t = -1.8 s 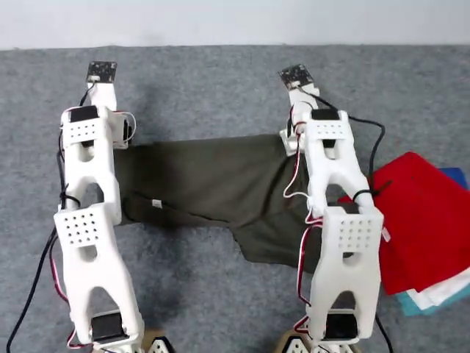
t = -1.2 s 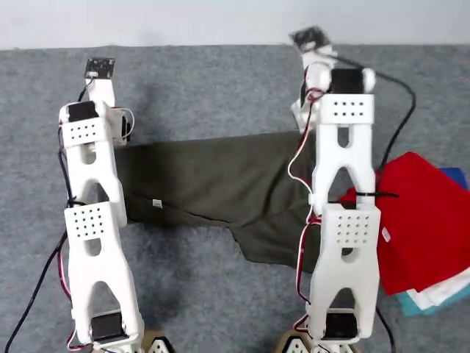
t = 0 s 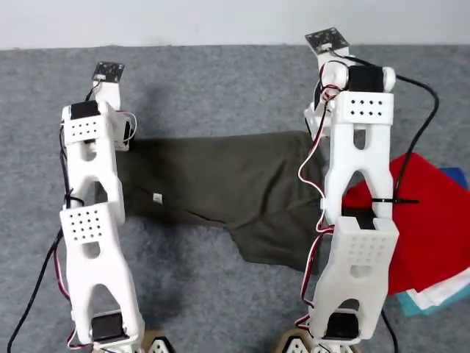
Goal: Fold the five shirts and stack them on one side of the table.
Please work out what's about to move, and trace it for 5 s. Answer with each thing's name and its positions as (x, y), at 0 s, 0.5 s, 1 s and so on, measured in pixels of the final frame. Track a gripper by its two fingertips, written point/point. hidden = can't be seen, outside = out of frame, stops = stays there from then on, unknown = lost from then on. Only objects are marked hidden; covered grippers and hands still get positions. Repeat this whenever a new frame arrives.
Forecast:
olive green T-shirt: (222, 191) (221, 190) (220, 188) (220, 188) (220, 188) (220, 188) (219, 188) (219, 188) (219, 188) (218, 186) (214, 181)
left gripper: (116, 158)/(111, 158) (108, 151)/(103, 151) (99, 154)/(94, 153) (86, 195)/(77, 193) (106, 194)/(91, 190) (122, 188)/(102, 188) (117, 183)/(107, 183) (114, 180)/(109, 181) (114, 180)/(109, 181) (111, 176)/(106, 177) (98, 155)/(92, 156)
right gripper: (312, 144)/(317, 143) (305, 145)/(310, 144) (303, 157)/(308, 156) (318, 218)/(324, 217) (325, 236)/(331, 235) (326, 238)/(332, 236) (324, 256)/(336, 255) (315, 278)/(333, 276) (293, 280)/(308, 278) (296, 263)/(302, 260) (308, 226)/(315, 222)

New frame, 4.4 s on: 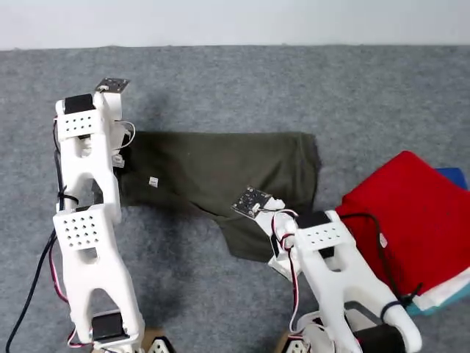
olive green T-shirt: (219, 188) (215, 182) (210, 177) (229, 175) (239, 261) (239, 263) (226, 211) (209, 169) (206, 164) (210, 165) (214, 179)
left gripper: (114, 180)/(109, 181) (101, 159)/(95, 160) (88, 138)/(81, 139) (55, 107)/(46, 108) (6, 200)/(0, 207) (2, 232)/(0, 240) (5, 171)/(1, 178) (29, 100)/(20, 103) (59, 82)/(51, 84) (88, 76)/(81, 79) (96, 111)/(90, 112)
right gripper: (294, 270)/(300, 268) (306, 233)/(313, 230) (318, 197)/(326, 192) (375, 164)/(386, 157) (459, 254)/(469, 257) (463, 222)/(469, 226) (432, 130)/(441, 130) (368, 60)/(377, 58) (331, 52)/(338, 51) (316, 59)/(322, 57) (311, 90)/(317, 88)

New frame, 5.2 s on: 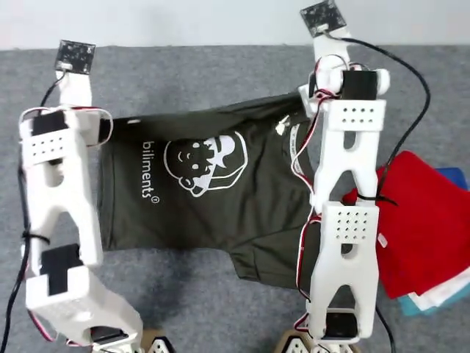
olive green T-shirt: (215, 187) (217, 199) (217, 207) (217, 210) (217, 210) (217, 211) (217, 211) (217, 211) (217, 210) (219, 208) (221, 207)
left gripper: (95, 131)/(90, 132) (88, 155)/(82, 155) (91, 184)/(85, 184) (98, 212)/(92, 212) (101, 222)/(95, 221) (105, 226)/(94, 223) (107, 221)/(89, 216) (106, 199)/(91, 197) (123, 208)/(115, 206) (124, 212)/(119, 210) (121, 213)/(115, 211)
right gripper: (311, 105)/(317, 104) (303, 162)/(308, 160) (309, 216)/(315, 214) (310, 250)/(316, 249) (310, 258)/(317, 256) (307, 263)/(319, 262) (306, 250)/(321, 248) (307, 200)/(314, 198) (293, 165)/(298, 163) (297, 160)/(302, 158) (305, 177)/(311, 175)

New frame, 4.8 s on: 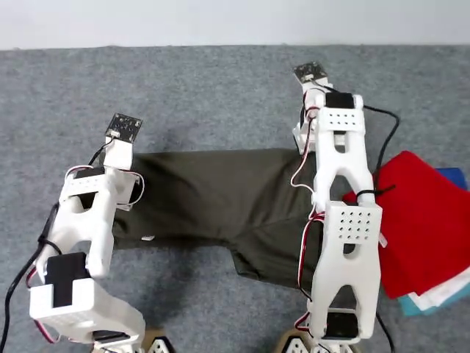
olive green T-shirt: (221, 207) (221, 207) (221, 207) (221, 207) (221, 206) (219, 205) (216, 201) (211, 196) stops
left gripper: (124, 210)/(119, 209) (116, 217)/(110, 215) (108, 223)/(102, 222) (101, 229)/(95, 227) stops
right gripper: (305, 159)/(311, 157) (303, 205)/(311, 200) (301, 250)/(312, 244) (299, 286)/(312, 278) (302, 285)/(309, 280) (301, 276)/(306, 273) (294, 249)/(299, 246) (287, 214)/(292, 211) (283, 182)/(290, 179) (271, 209)/(278, 205) (259, 226)/(266, 223)

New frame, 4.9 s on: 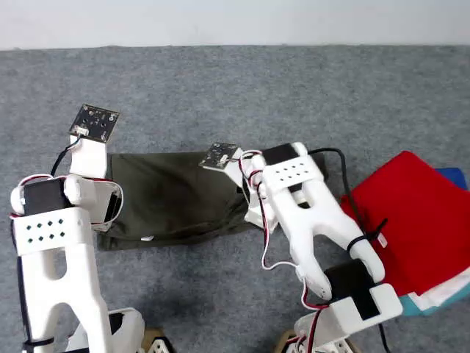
left gripper: (103, 232)/(96, 230) (103, 232)/(96, 230) (103, 232)/(96, 230) (101, 229)/(94, 228) (97, 223)/(90, 223) (93, 218)/(85, 219) (97, 216)/(88, 217) (106, 215)/(94, 217) (114, 215)/(101, 216) (112, 201)/(102, 202) (107, 183)/(101, 185)
right gripper: (261, 229)/(268, 227) (250, 212)/(257, 209) (239, 195)/(245, 192) (246, 191)/(252, 188) (264, 197)/(270, 194) (283, 203)/(289, 201) (292, 205)/(298, 202) (295, 205)/(301, 202) (298, 204)/(303, 201) stops

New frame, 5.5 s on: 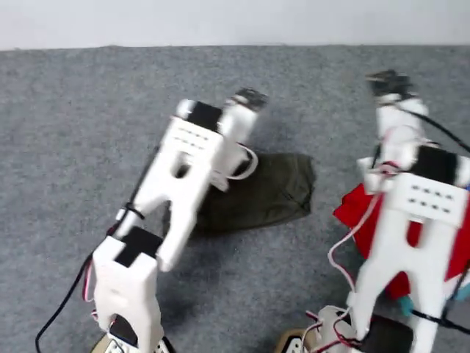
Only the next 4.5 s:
olive green T-shirt: (236, 191) (249, 190) (258, 189) (259, 188) (259, 188) (259, 188) (260, 189) (261, 193) (266, 201) (267, 203)
left gripper: (219, 196)/(213, 194) (262, 198)/(257, 195) (296, 196)/(288, 191) (308, 186)/(289, 176) (280, 164)/(260, 156) (176, 146)/(154, 144) (175, 171)/(154, 166) (175, 171)/(154, 166) (183, 170)/(161, 165) (232, 167)/(221, 163)
right gripper: (372, 192)/(379, 191) (416, 209)/(423, 210) (434, 214)/(440, 215) (433, 213)/(439, 214) (388, 203)/(394, 203) (252, 185)/(258, 183) (248, 181)/(254, 179) (267, 191)/(273, 189) (278, 203)/(284, 202) (303, 186)/(309, 184)

